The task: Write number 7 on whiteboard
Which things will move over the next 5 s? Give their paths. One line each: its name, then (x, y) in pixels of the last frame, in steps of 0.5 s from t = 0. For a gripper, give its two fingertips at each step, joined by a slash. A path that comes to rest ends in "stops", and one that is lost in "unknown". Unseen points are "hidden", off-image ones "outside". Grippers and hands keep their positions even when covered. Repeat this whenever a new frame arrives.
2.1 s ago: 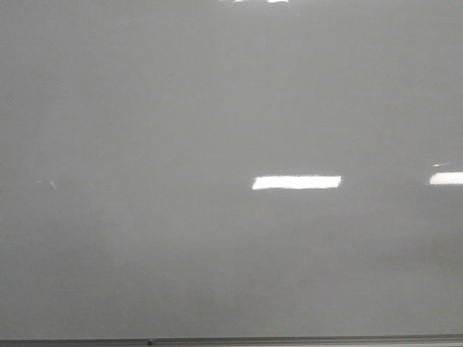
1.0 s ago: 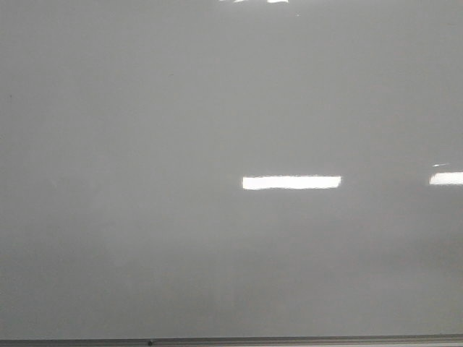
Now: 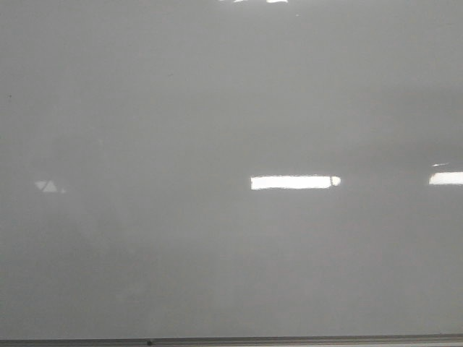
black whiteboard marker with taped red piece: hidden hidden hidden hidden hidden hidden (91, 26) (122, 32) (146, 36) (143, 36) (137, 35)
left gripper: outside outside outside outside outside outside (90, 78)/(98, 55) (117, 92)/(127, 66) (137, 103)/(150, 75) (133, 117)/(148, 88) (124, 144)/(144, 112)
right gripper: outside outside outside outside outside outside outside (337, 35)/(302, 10) (262, 42)/(218, 14) (201, 42)/(134, 20) (209, 27)/(114, 23)

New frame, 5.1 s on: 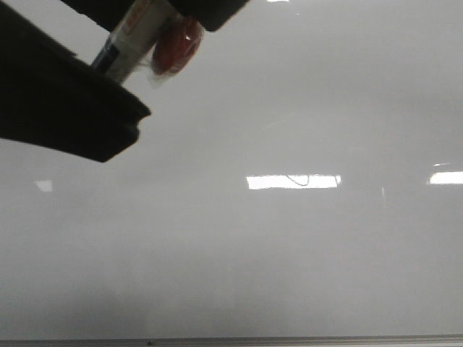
black whiteboard marker with taped red piece: (136, 35) (153, 36) (177, 37) (165, 64) (174, 70) (209, 77) (248, 97) (192, 132) (84, 65) (21, 30) (27, 35)
left gripper: (123, 147)/(143, 114) outside outside outside outside outside outside outside outside (1, 137)/(19, 87) (11, 132)/(28, 100)
right gripper: (210, 25)/(112, 23) (207, 28)/(122, 13) (203, 31)/(180, 14) (180, 59)/(166, 44) (188, 67)/(174, 52) (224, 73)/(211, 58) (265, 93)/(252, 78) (214, 131)/(192, 113) (150, 55)/(92, 18) (111, 11)/(37, 0) (114, 15)/(42, 0)

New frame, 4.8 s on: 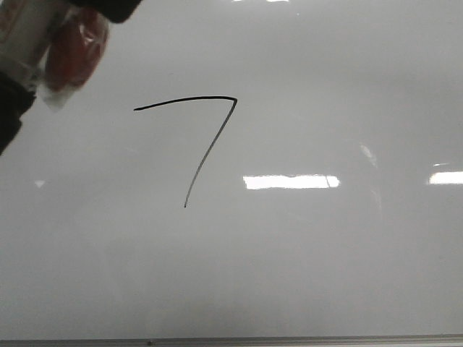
black whiteboard marker with taped red piece: (26, 35) (29, 35) (1, 18) hidden hidden hidden hidden hidden hidden hidden hidden

